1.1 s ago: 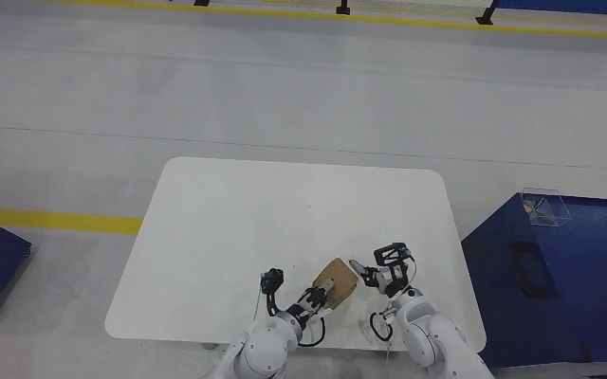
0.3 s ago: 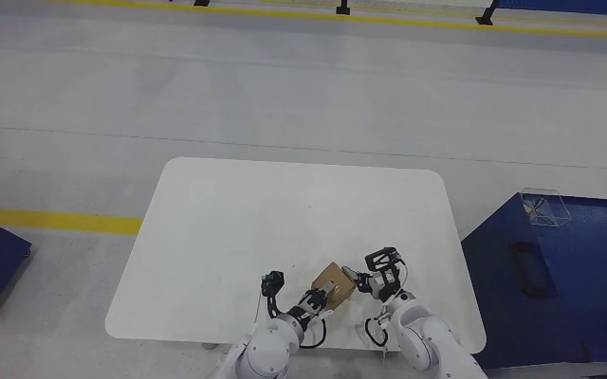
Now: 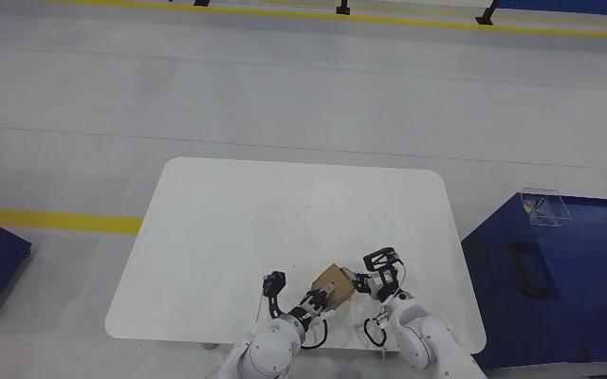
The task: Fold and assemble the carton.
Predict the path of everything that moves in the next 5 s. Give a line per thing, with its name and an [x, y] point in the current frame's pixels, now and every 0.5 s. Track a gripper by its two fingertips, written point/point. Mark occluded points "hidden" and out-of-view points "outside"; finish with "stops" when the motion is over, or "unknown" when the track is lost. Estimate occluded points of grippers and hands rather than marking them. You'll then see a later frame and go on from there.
robot's left gripper: [319, 297]/[334, 282] [319, 297]/[334, 281] [316, 296]/[332, 279] [317, 297]/[334, 279] [301, 279]/[338, 271] [311, 266]/[357, 283] [305, 270]/[348, 312] [305, 267]/[347, 305] [312, 275]/[336, 296] [310, 269]/[336, 286] [306, 275]/[323, 267]
robot's right gripper: [340, 270]/[384, 253] [339, 271]/[382, 253] [343, 262]/[387, 247] [337, 273]/[380, 254] [351, 262]/[395, 247] [329, 266]/[369, 244] [342, 248]/[384, 233] [351, 246]/[393, 234] stops

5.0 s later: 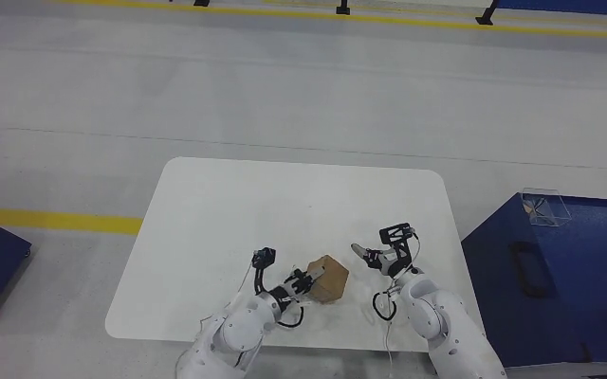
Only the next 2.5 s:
robot's left gripper: [306, 275]/[323, 267] [293, 256]/[335, 262] [334, 266]/[364, 280] [343, 273]/[344, 273] [346, 271]/[346, 271] [341, 256]/[342, 256]

